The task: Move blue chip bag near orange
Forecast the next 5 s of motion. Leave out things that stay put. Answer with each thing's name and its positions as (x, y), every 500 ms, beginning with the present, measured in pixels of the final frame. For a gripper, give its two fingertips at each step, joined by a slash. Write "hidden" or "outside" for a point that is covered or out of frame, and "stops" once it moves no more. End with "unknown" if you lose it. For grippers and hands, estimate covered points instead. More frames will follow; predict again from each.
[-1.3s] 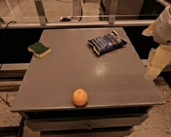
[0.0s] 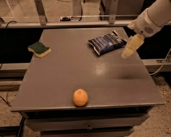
blue chip bag: (107, 43) (107, 43) (107, 43) (105, 42) (103, 41) (103, 40) (102, 39) (100, 39) (96, 45) (95, 52) (95, 59)
robot gripper: (123, 57)/(128, 26) (116, 55)/(120, 29) (109, 52)/(112, 33) (110, 48)/(112, 36) (110, 43)/(111, 40) (110, 40)/(110, 36) (109, 36)/(110, 33) (108, 35)/(109, 32) (105, 39)/(106, 36) (105, 46)/(106, 42) (106, 52)/(106, 48)

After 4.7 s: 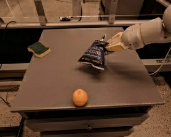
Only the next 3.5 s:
blue chip bag: (95, 54) (95, 61) (94, 67) (93, 71) (92, 73) stops
robot gripper: (105, 48)/(106, 44) (105, 54)/(106, 50) (104, 60)/(105, 56) (103, 65)/(104, 59) (102, 71)/(103, 59) (104, 78)/(104, 56) (112, 73)/(112, 40) (118, 64)/(118, 28)

